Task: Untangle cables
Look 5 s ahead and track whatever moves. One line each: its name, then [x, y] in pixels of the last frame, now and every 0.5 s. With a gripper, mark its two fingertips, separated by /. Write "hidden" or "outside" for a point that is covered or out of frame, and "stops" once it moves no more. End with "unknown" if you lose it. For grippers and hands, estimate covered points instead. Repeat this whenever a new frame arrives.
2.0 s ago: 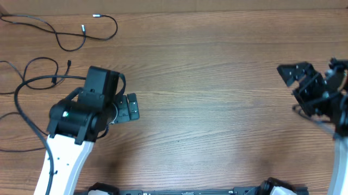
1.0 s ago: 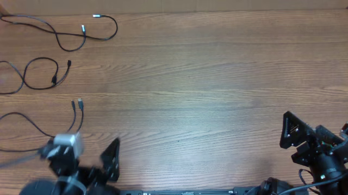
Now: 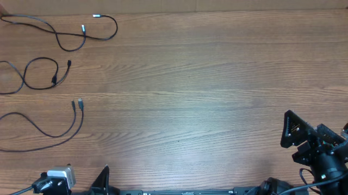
robot's left gripper: [73, 166]/[108, 167] [73, 166]/[108, 167] [73, 166]/[108, 167] [73, 166]/[108, 167] [73, 166]/[108, 167] [73, 166]/[108, 167] [73, 166]/[108, 167] [73, 166]/[108, 167] [73, 166]/[108, 167] [73, 163]/[108, 164] [76, 127]/[113, 128]
robot's right gripper: [289, 114]/[319, 125] [286, 116]/[316, 127] [268, 123]/[300, 123] [248, 116]/[279, 108] [247, 109]/[278, 101] [246, 110]/[275, 105] stops

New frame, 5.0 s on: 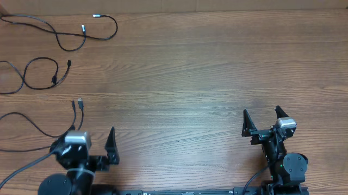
robot's left gripper: [76, 127]/[113, 128] [84, 118]/[118, 121] [89, 110]/[121, 113] [87, 115]/[117, 113] [84, 117]/[113, 112] stops

